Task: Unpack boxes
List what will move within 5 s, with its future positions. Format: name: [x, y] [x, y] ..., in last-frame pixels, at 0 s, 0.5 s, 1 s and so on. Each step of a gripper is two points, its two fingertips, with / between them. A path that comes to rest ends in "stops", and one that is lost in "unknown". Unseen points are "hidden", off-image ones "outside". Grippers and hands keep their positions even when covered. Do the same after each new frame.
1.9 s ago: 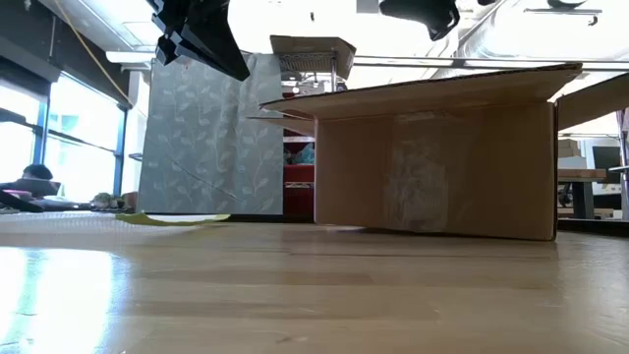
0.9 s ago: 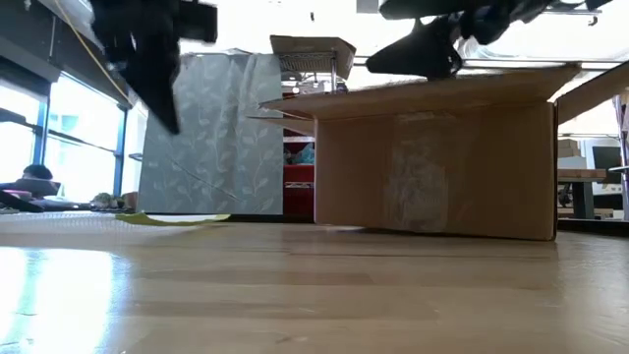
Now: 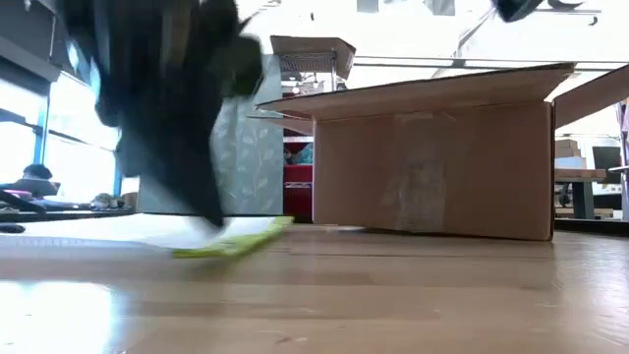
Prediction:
white mesh pouch with yellow-green trim: [123, 234] [138, 243] [103, 251] [133, 256] [129, 253] [125, 251] [139, 231] [221, 127] [211, 118] [226, 116] [254, 125]
open cardboard box: [432, 157] [432, 157] [399, 155] [391, 153] stops
robot's left gripper: [221, 225]/[221, 225] [52, 220]/[52, 220] outside [19, 93]/[19, 93] outside [68, 256]/[45, 262] [69, 172]/[67, 172] outside outside outside outside
robot's right gripper: outside outside [99, 204]/[169, 244] [316, 149]/[331, 135] [298, 85]/[245, 68] [197, 283]/[188, 242] [239, 263]/[239, 261] outside outside outside outside

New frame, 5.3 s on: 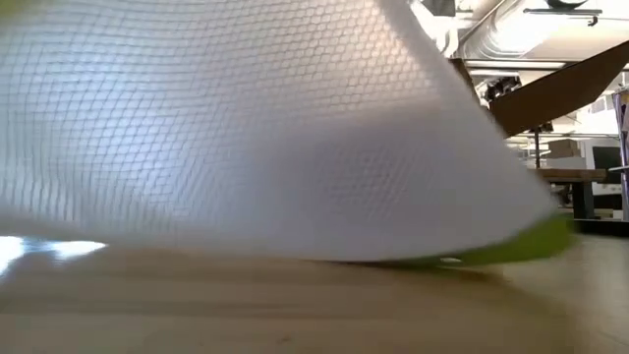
white mesh pouch with yellow-green trim: [251, 133] [246, 126] [231, 149] [265, 133] [300, 116] [312, 121] [324, 126] [352, 155] [364, 175] [353, 184] [341, 203]
robot's left gripper: outside outside outside outside outside outside [87, 37]/[87, 37] outside outside outside outside
robot's right gripper: outside outside [286, 11]/[286, 12] outside outside outside outside outside [358, 78]/[358, 78] [394, 132]/[387, 125] outside

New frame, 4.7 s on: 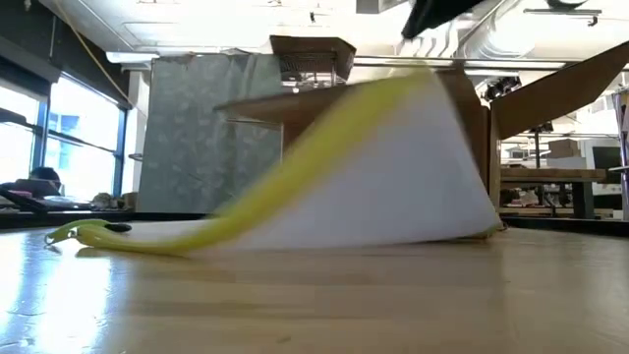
white mesh pouch with yellow-green trim: [349, 187] [335, 214] [322, 240] [211, 250] [158, 186] [161, 169] [150, 150] [156, 143] [171, 151] [168, 163] [173, 177]
robot's left gripper: outside outside [143, 251]/[119, 260] outside [29, 18]/[29, 17] outside outside [160, 79]/[168, 70] [97, 159]/[106, 162] [45, 162]/[45, 162] [89, 159]/[89, 159]
robot's right gripper: [425, 32]/[405, 39] outside outside outside outside [238, 200]/[248, 186] [194, 99]/[194, 99] [214, 116]/[214, 116] [229, 112]/[229, 112] outside [361, 102]/[364, 106]

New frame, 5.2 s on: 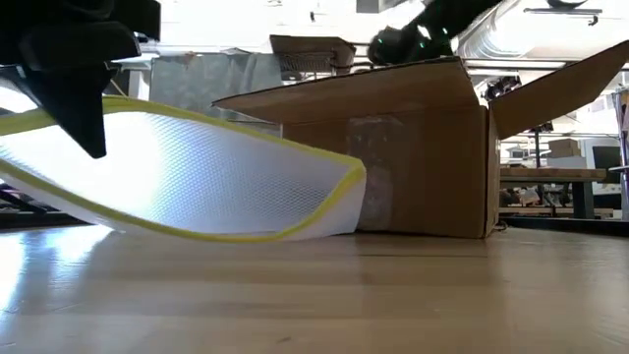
white mesh pouch with yellow-green trim: [175, 172] [183, 173] [186, 173] [187, 170] [187, 140] [172, 118] [255, 103] [243, 105] [211, 109] [168, 114] [159, 119]
small white and teal product box: hidden hidden hidden hidden [329, 31] [269, 0] [246, 0] hidden hidden [258, 89] [252, 167]
robot's left gripper: [96, 152]/[96, 152] [119, 147]/[119, 147] [119, 147]/[119, 147] [118, 147]/[118, 147] [125, 74]/[125, 74] [107, 10]/[107, 10] outside outside outside outside outside
robot's right gripper: [369, 144]/[375, 147] [370, 188]/[384, 194] [363, 198]/[375, 203] [369, 175]/[372, 175] [342, 37]/[341, 41] outside outside outside outside [287, 91]/[287, 84] [287, 55]/[288, 30]

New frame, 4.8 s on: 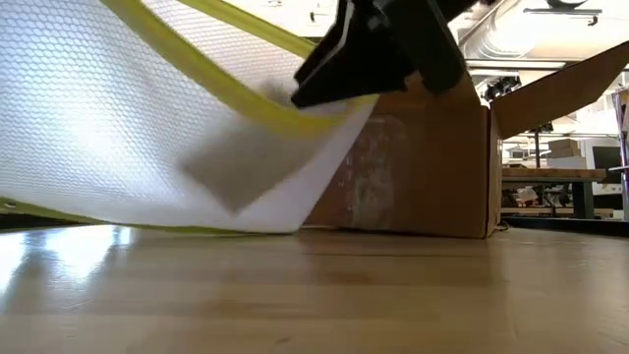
white mesh pouch with yellow-green trim: [157, 116] [162, 124] [167, 133] [161, 126] [155, 119] [163, 93] [182, 54] [162, 96] [142, 137] [139, 156] [148, 159]
small white and teal product box: [254, 149] [251, 193] [248, 237] [231, 226] [215, 214] [215, 157] [226, 71] [233, 142] [239, 213] [247, 228] [252, 229]
robot's left gripper: outside outside outside outside outside outside outside outside [123, 13]/[123, 13] [147, 73]/[147, 73] [171, 80]/[171, 80]
robot's right gripper: [291, 99]/[294, 79] outside [312, 254]/[259, 183] [325, 221]/[304, 178] [287, 188]/[287, 187] outside outside [234, 72]/[234, 72] [318, 13]/[301, 13] [373, 56]/[373, 57] [416, 168]/[421, 166]

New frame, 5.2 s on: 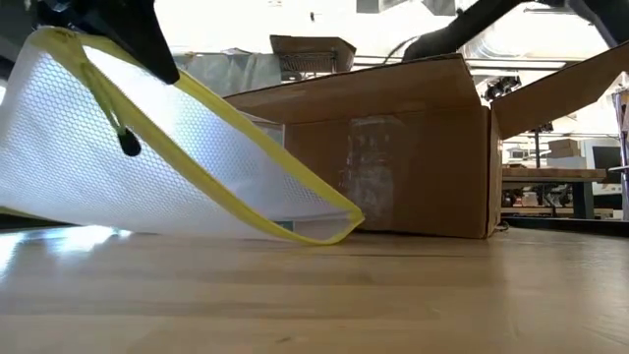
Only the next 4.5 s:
white mesh pouch with yellow-green trim: [152, 157] [154, 156] [156, 154] [153, 154] [136, 159] [131, 156] [130, 154] [131, 152] [133, 149] [135, 146]
open cardboard box: [392, 157] [387, 153] [382, 149] [376, 145] [369, 144] [364, 142] [371, 142] [383, 143] [390, 143] [402, 140]
small white and teal product box: [253, 229] [252, 229] [250, 228] [248, 228] [243, 228] [237, 229] [233, 229] stops
robot's left gripper: [173, 78]/[173, 78] [174, 73]/[174, 73] [167, 66]/[167, 66] [163, 67]/[163, 67] [134, 79]/[134, 79] [131, 73]/[131, 73] [133, 75]/[133, 75] [135, 74]/[135, 74] [147, 68]/[147, 68] [146, 68]/[146, 68]
robot's right gripper: [433, 189]/[441, 184] [411, 194]/[420, 199] [432, 192]/[444, 188] [417, 197]/[426, 201] [422, 203]/[433, 200] [432, 224]/[445, 222] [409, 207]/[428, 203] [419, 230]/[433, 223] [425, 235]/[433, 224] [418, 170]/[420, 168]

